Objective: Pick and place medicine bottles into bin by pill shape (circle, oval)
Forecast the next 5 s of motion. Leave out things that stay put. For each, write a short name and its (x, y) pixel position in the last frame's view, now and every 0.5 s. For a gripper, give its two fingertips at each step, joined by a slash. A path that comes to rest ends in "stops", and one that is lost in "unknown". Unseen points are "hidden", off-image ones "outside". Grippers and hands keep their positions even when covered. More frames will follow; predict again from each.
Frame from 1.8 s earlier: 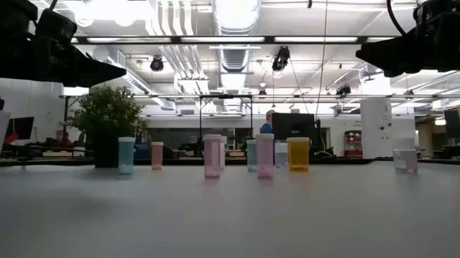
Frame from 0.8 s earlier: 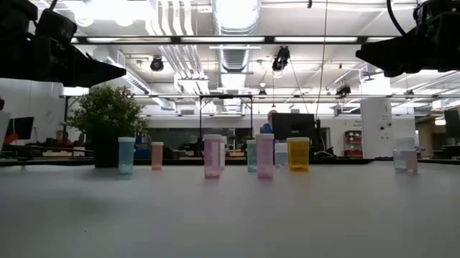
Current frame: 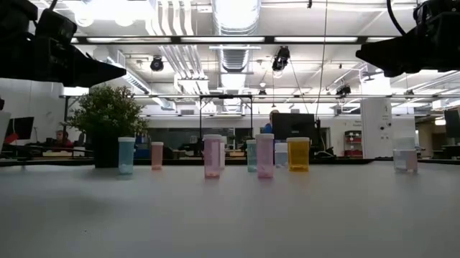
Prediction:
robot's left gripper: (122, 80)/(121, 80) (122, 80)/(121, 80) (122, 80)/(121, 80) (122, 80)/(121, 80) (122, 80)/(121, 80) (122, 80)/(121, 80) (122, 80)/(121, 80) (118, 22)/(117, 19) (109, 2)/outside outside (127, 3)/(128, 0)
robot's right gripper: (359, 60)/(355, 63) (359, 60)/(355, 63) (359, 60)/(355, 63) (359, 60)/(355, 63) (359, 60)/(355, 63) (359, 60)/(355, 63) (359, 57)/(355, 60) (357, 51)/(354, 61) (357, 51)/(354, 60) (360, 17)/(358, 28) (334, 0)/(333, 11)

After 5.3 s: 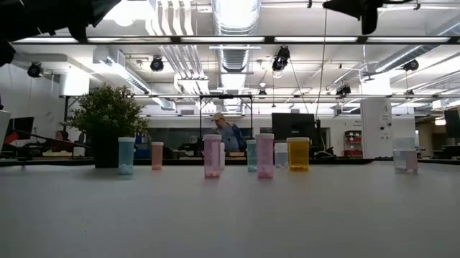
amber pill bottle: (298, 154) (298, 154) (298, 154) (298, 154) (298, 154) (298, 154) (298, 154) (299, 149) (309, 116) (321, 80) hidden
robot's right gripper: (311, 6)/(313, 15) (292, 24)/(296, 30) (292, 57)/(294, 58) (295, 99)/(300, 100) (291, 119)/(309, 119) (288, 132)/(308, 131) (288, 142)/(305, 140) (291, 141)/(304, 140) (299, 103)/(312, 106) (349, 38)/(363, 53) outside

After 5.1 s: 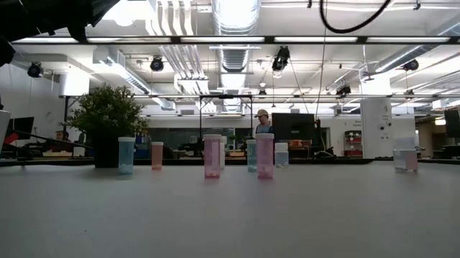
robot's left gripper: (124, 2)/outside (124, 2)/outside (124, 2)/outside (124, 2)/outside (124, 2)/outside (124, 2)/outside outside outside (128, 4)/(128, 1) (141, 17)/(141, 13) (172, 12)/(173, 7)
robot's right gripper: outside outside outside outside outside outside outside/(347, 14) (304, 16)/(304, 34) (273, 28)/(272, 40) (288, 29)/(287, 38) (312, 24)/(309, 31)

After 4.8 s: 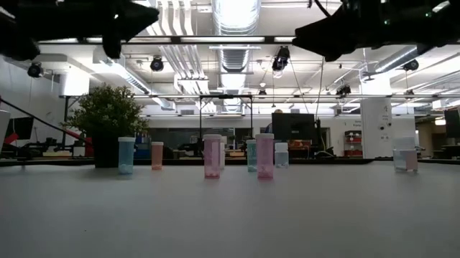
teal pill bottle: (253, 156) (253, 156) (253, 156) (253, 156) (253, 156) (253, 156) (253, 156) (253, 156) (253, 156) (253, 154) (246, 111)
robot's left gripper: (157, 14)/(157, 10) (198, 15)/(200, 10) (234, 60)/(237, 58) (253, 75)/(256, 73) (253, 79)/(257, 78) (250, 116)/(259, 115) (248, 127)/(256, 129) (243, 133)/(251, 136) (244, 142)/(252, 145) (246, 142)/(251, 144) (247, 102)/(251, 101)
robot's right gripper: (298, 28)/(296, 36) (328, 15)/(324, 23) (336, 5)/(329, 15) outside/(343, 6) outside outside outside stops

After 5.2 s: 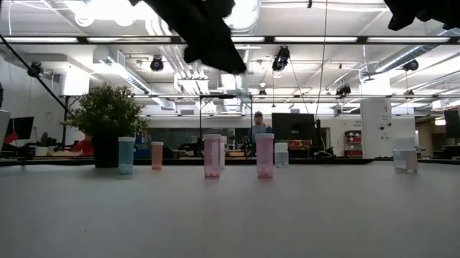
robot's left gripper: (231, 68)/(235, 65) (100, 8)/outside outside outside outside outside outside outside outside (21, 55)/(14, 39) (125, 30)/(123, 21)
robot's right gripper: outside outside outside outside outside outside outside outside outside outside (356, 4)/(351, 13)

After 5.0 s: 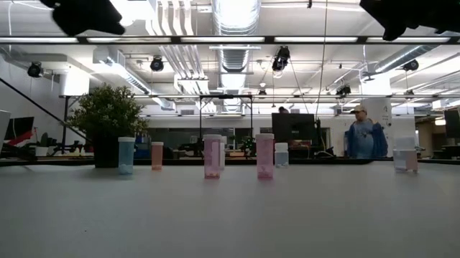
robot's left gripper: (125, 30)/(123, 21) (166, 23)/(165, 22) (176, 20)/(175, 20) (167, 25)/(169, 25) (156, 23)/(159, 23) (152, 23)/(155, 23) (149, 24)/(151, 24) (138, 26)/(139, 26) (127, 20)/(128, 20) (122, 17)/(123, 16) (121, 16)/(122, 15)
robot's right gripper: (356, 4)/(351, 13) (325, 9)/(322, 21) (291, 22)/(292, 35) (258, 42)/(263, 52) (238, 72)/(248, 78) (225, 95)/(236, 98) (264, 119)/(274, 116) (274, 116)/(284, 113) (274, 116)/(286, 113) (277, 133)/(293, 128) (281, 145)/(294, 141)

